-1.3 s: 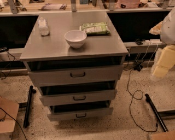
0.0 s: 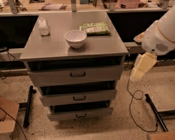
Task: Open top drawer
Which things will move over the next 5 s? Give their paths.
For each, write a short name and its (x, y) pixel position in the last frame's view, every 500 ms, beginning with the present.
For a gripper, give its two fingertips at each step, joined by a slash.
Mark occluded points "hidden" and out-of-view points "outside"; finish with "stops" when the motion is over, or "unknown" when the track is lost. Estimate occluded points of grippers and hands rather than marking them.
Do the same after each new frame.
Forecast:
grey drawer with black handle: (76, 73) (76, 73) (76, 73) (76, 73) (76, 73) (76, 73) (76, 74) (76, 77) (76, 78) (77, 79) (77, 81)
robot gripper with yellow fingers: (134, 81)/(132, 77) (118, 85)/(117, 80) (107, 86)/(106, 82) (99, 87)/(98, 83) (94, 88)/(93, 84) (92, 85)/(92, 82) (93, 83)/(92, 79) (94, 81)/(92, 77) (95, 85)/(94, 82) (96, 93)/(95, 89) (103, 106)/(102, 100)

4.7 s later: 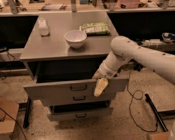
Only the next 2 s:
grey drawer with black handle: (77, 80) (77, 82) (77, 84) (77, 88) (77, 89)
robot gripper with yellow fingers: (96, 95)/(96, 91) (102, 103)/(101, 97) (101, 97)/(98, 88) (102, 100)/(100, 94) (103, 101)/(100, 94)

